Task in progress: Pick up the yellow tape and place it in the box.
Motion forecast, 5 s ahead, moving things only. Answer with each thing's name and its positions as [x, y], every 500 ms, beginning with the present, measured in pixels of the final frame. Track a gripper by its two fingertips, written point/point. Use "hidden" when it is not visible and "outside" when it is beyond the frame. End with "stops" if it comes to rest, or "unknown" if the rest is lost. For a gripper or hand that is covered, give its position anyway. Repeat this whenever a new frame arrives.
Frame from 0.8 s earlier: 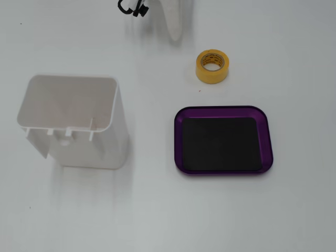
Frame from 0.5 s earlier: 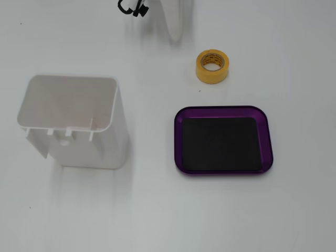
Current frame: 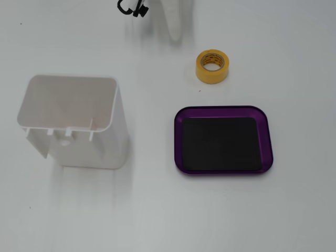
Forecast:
yellow tape roll: [212, 67] [212, 67] [212, 67] [212, 67] [207, 62] [207, 51] [203, 85] [204, 117] [217, 130] [230, 143] [238, 151]
white robot gripper: [175, 40]/[176, 38] [192, 27]/[188, 26] [202, 48]/[195, 39] [210, 66]/[200, 51] [204, 61]/[200, 53] [206, 52]/[205, 48] [202, 87]/[201, 81] [200, 100]/[199, 94] [202, 67]/[201, 61] [205, 33]/[203, 28] [197, 22]/[195, 18]

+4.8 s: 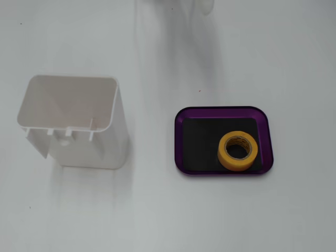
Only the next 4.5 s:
white robot gripper: [207, 13]/[204, 9] [183, 34]/[183, 31] [171, 45]/[173, 43] [174, 43]/[175, 41] stops

